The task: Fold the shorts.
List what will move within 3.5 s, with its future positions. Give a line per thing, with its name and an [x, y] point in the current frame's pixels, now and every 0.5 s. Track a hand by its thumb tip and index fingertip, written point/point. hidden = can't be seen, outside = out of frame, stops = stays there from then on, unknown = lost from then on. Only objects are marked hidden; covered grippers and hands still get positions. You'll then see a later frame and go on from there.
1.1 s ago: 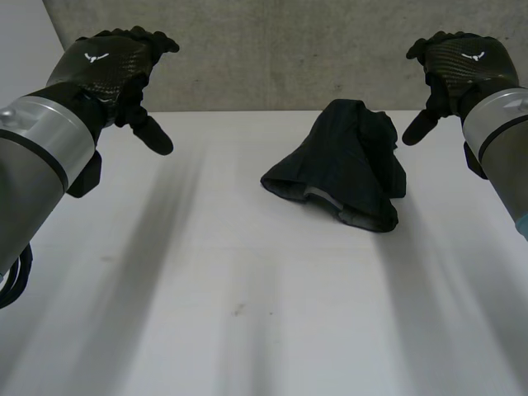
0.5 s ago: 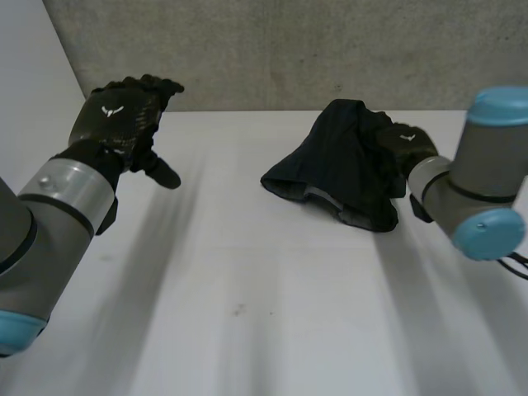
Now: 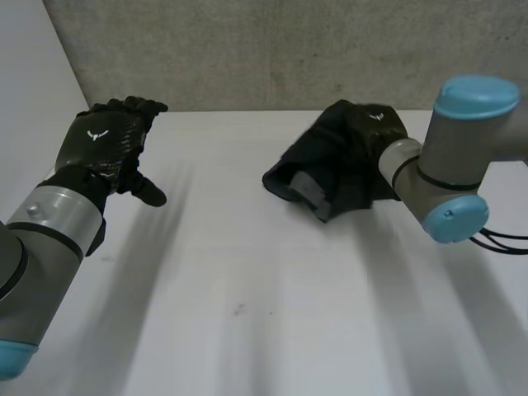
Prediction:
dark shorts: [336, 162] [247, 229] [235, 242] [231, 245] [211, 224] [157, 175] [246, 240] [246, 240]
left robot hand: [161, 201]/[166, 108] [155, 195]/[158, 97] [152, 226]/[160, 134] [157, 271]/[169, 199] [159, 229]/[165, 188] [207, 138]/[220, 101] [312, 237]/[333, 180] [163, 233]/[179, 175]
right robot hand: [351, 162]/[343, 132] [201, 282]/[177, 229] [289, 281]/[254, 210] [338, 286]/[312, 210] [356, 284]/[333, 211] [367, 274]/[341, 207] [399, 244]/[381, 178] [321, 258]/[290, 185]

